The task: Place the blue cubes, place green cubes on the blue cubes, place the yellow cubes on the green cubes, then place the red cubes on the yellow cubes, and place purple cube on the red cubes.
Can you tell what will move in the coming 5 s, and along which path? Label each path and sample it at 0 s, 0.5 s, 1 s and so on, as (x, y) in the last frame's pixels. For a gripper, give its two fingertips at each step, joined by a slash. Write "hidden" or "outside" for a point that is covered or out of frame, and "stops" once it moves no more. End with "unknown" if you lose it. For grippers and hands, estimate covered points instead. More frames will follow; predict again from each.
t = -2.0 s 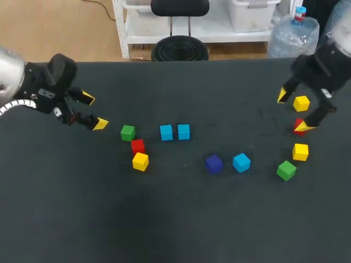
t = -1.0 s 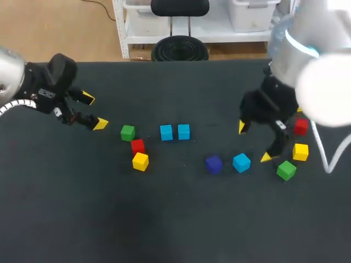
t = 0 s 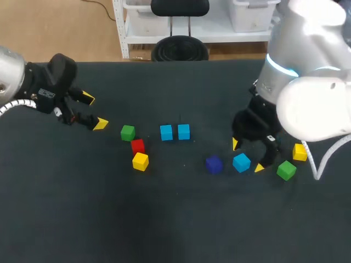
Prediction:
light blue cube: (241, 163) (240, 162) (235, 152) (229, 141) (224, 130) (217, 131) (210, 131) (203, 131) stops
robot's right gripper: (257, 170)/(236, 149) (247, 164)/(239, 157) (244, 153)/(238, 144) (239, 140)/(236, 131) (228, 134)/(226, 125) (217, 132)/(215, 123) (210, 130)/(209, 121) (207, 135)/(206, 126) (206, 136)/(204, 127) stops

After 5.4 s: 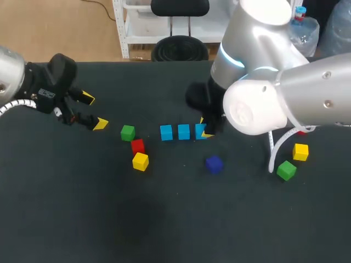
green cube: (286, 170) (286, 170) (286, 170) (286, 170) (286, 170) (286, 170) (286, 170) (286, 170) (286, 170) (286, 171) (279, 147)
robot's right gripper: (205, 135)/(204, 127) (206, 139)/(203, 123) (210, 138)/(206, 114) (229, 138)/(222, 113) (253, 145)/(236, 119) (278, 153)/(252, 131) (301, 164)/(272, 142) (310, 177)/(280, 155) (298, 171)/(282, 160) (293, 171)/(283, 164) (287, 149)/(280, 141)

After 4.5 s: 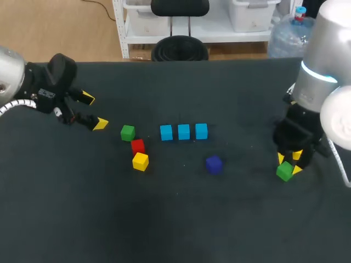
green cube: (286, 171) (279, 147) (254, 123) (235, 115) (213, 112) (202, 116) (199, 122) (195, 122) (193, 123) stops
robot's right gripper: (293, 171)/(283, 164) (287, 149)/(280, 141) (262, 126)/(259, 116) (240, 118)/(238, 108) (218, 116)/(216, 106) (206, 118)/(204, 108) (204, 124)/(203, 115) (200, 125)/(199, 116) stops

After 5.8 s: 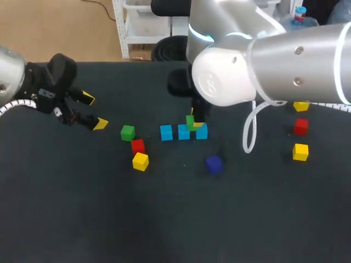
robot's right gripper: (197, 125)/(196, 117) (197, 125)/(196, 117) (197, 125)/(196, 117) (197, 127)/(195, 117) (198, 131)/(194, 108) (211, 122)/(203, 99) (233, 126)/(222, 101) (252, 133)/(241, 107) (270, 141)/(262, 112) (278, 146)/(271, 115) (278, 145)/(271, 115)

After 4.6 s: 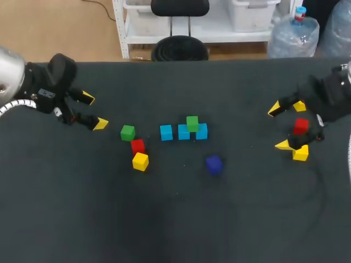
green cube: (128, 133) (128, 133) (128, 133) (128, 133) (128, 133) (128, 133) (128, 133) (128, 133) (128, 132) (133, 125) (142, 118)
robot's left gripper: (92, 102)/(104, 124) (84, 104)/(96, 128) (86, 107)/(86, 138) (114, 106)/(107, 134) (129, 110)/(118, 136) (131, 115)/(119, 139) (133, 118)/(120, 142) (131, 126)/(123, 139) (130, 127)/(126, 135) (135, 121)/(131, 128) (141, 113)/(140, 121)

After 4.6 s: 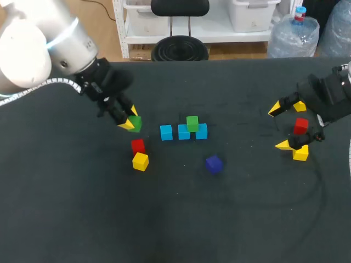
green cube: (134, 124) (144, 117) (155, 118) (165, 120) (169, 120) (174, 121) (175, 122) stops
robot's left gripper: (135, 119)/(132, 127) (143, 112)/(142, 120) (154, 114)/(154, 122) (163, 115)/(163, 124) (171, 115)/(171, 123) (175, 114)/(174, 122) (174, 117)/(173, 125) stops

